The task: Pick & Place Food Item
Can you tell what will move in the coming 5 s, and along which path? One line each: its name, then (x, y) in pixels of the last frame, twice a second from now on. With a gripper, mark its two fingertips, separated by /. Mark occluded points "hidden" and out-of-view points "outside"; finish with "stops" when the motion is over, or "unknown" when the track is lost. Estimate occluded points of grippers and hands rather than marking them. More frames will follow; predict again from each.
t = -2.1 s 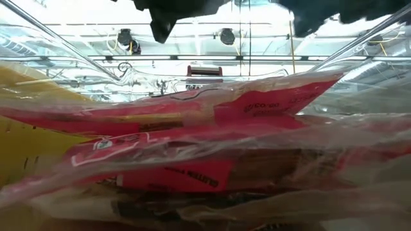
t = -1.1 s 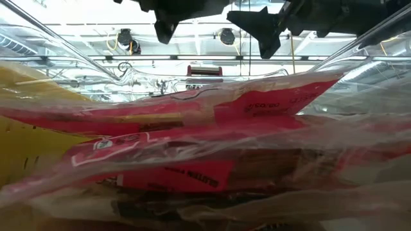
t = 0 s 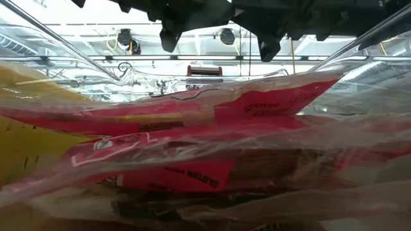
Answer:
robot's left gripper: (227, 18)/(229, 9) (226, 17)/outside (213, 3)/outside (209, 24)/outside (207, 29)/outside (206, 32)/(212, 2) (206, 32)/(212, 2) (205, 33)/(211, 4) (184, 94)/(197, 90) (179, 128)/(191, 127) (182, 149)/(195, 149)
robot's right gripper: (241, 4)/(238, 14) (241, 5)/(239, 11) outside (355, 70)/(345, 74) (366, 96)/(353, 99) (364, 93)/(350, 97) (363, 83)/(340, 92) (359, 48)/(328, 68) outside/(304, 11) outside/(302, 17) outside/(303, 18)

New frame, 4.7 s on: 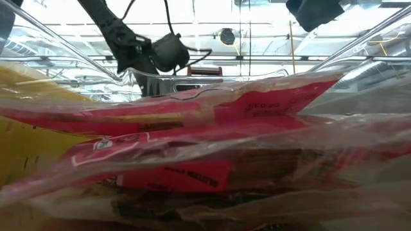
robot's left gripper: (181, 137)/(193, 136) (183, 150)/(195, 151) (191, 147)/(201, 148) (189, 145)/(202, 145) (190, 139)/(206, 136) (184, 142)/(201, 139) (183, 151)/(200, 150) (186, 153)/(200, 154) (189, 155)/(198, 155) (192, 154)/(196, 154) (196, 119)/(199, 118)

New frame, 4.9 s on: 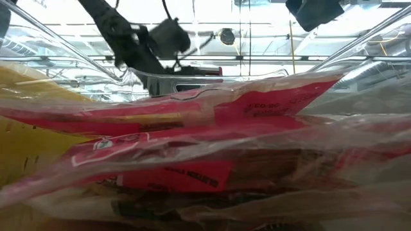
robot's left gripper: (195, 130)/(199, 129) (205, 75)/(207, 69) (215, 15)/(216, 2) (218, 0)/outside (222, 5)/outside (222, 2)/outside (223, 2)/outside (217, 4)/outside (205, 28)/outside (211, 71)/(221, 45) (211, 92)/(220, 76)
robot's right gripper: outside/(303, 18) (302, 16)/(285, 30) (277, 3)/(264, 6) outside outside outside outside outside outside outside/(403, 45) outside/(393, 50)

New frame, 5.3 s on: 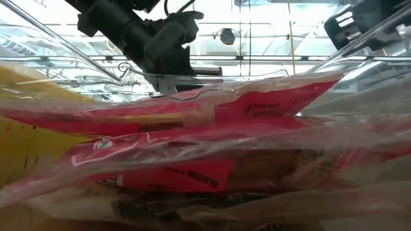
clear plastic bin: (205, 122) (205, 119) (196, 121) (209, 121) (228, 121) (245, 122) (248, 122) (250, 122) (251, 122) stops
thin red snack packet: (180, 110) (180, 106) (159, 110) (181, 110) (213, 111) (246, 112) (251, 113) (253, 113) (255, 113) stops
red gluten-free snack packet: (209, 158) (208, 153) (184, 158) (210, 159) (244, 159) (273, 159) (277, 159) (279, 159) (281, 159) stops
robot's left gripper: (203, 102)/(209, 97) (208, 122)/(211, 118) (215, 112)/(216, 104) (192, 130)/(188, 133) (196, 148)/(190, 152) (202, 143)/(196, 143) (205, 152)/(200, 153) (204, 156)/(200, 158) (203, 156)/(203, 157) (188, 140)/(188, 141) (196, 107)/(197, 105)
robot's right gripper: (406, 19)/(369, 37) (352, 34)/(329, 46) (332, 43)/(314, 52) (321, 31)/(304, 42) (316, 22)/(300, 34) (310, 26)/(295, 38) (309, 27)/(295, 38) (308, 24)/(293, 35) (309, 17)/(295, 30) (312, 3)/(298, 17) (321, 3)/(307, 16)

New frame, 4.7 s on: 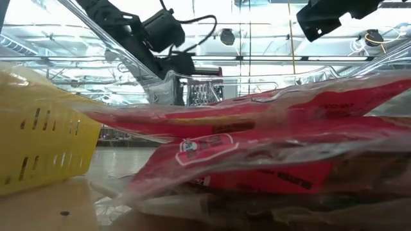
small blue wrapped snack: hidden hidden (195, 63) (196, 59) (196, 57) (194, 55) (194, 53) (194, 52) (195, 51) hidden hidden
robot's left gripper: (190, 126)/(191, 126) (193, 96)/(193, 93) (187, 75)/(186, 72) (188, 72)/(187, 68) (189, 70)/(187, 66) (190, 64)/(189, 60) (190, 64)/(189, 61) (190, 65)/(189, 61) (190, 64)/(189, 60) (190, 65)/(187, 51) (187, 67)/(184, 52)
robot's right gripper: (318, 5)/(303, 18) (303, 15)/(293, 24) (258, 38)/(258, 42) (234, 46)/(234, 57) (205, 43)/(207, 56) (202, 45)/(204, 58) (202, 47)/(204, 57) (203, 44)/(203, 51) (203, 41)/(203, 45) (209, 30)/(208, 34) outside

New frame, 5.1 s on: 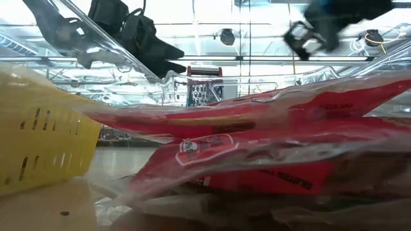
clear plastic bin: (254, 122) (254, 122) (254, 122) (254, 122) (253, 122) (251, 122) (249, 122) (249, 122) (249, 122) (249, 122) (245, 122)
thin red snack packet: (258, 112) (258, 112) (258, 112) (258, 112) (257, 112) (254, 113) (251, 113) (250, 114) (250, 114) (250, 114) (245, 114)
red gluten-free snack packet: (283, 159) (283, 159) (283, 159) (283, 159) (281, 159) (276, 158) (271, 157) (270, 157) (270, 157) (270, 157) (262, 156)
robot's left gripper: (186, 69)/(184, 54) (186, 70)/(183, 56) (186, 70)/(184, 56) (186, 70)/(184, 56) (186, 69)/(183, 55) (184, 74)/(185, 61) (183, 78)/(184, 66) (183, 79)/(183, 67) stops
robot's right gripper: (326, 1)/(317, 10) (365, 55)/(354, 62) (368, 64)/(348, 77) outside (249, 50)/(249, 56) (237, 109)/(243, 111) (228, 126)/(235, 126) (232, 137)/(239, 137) (232, 141)/(238, 141) (233, 141)/(236, 141) (229, 129)/(231, 129)

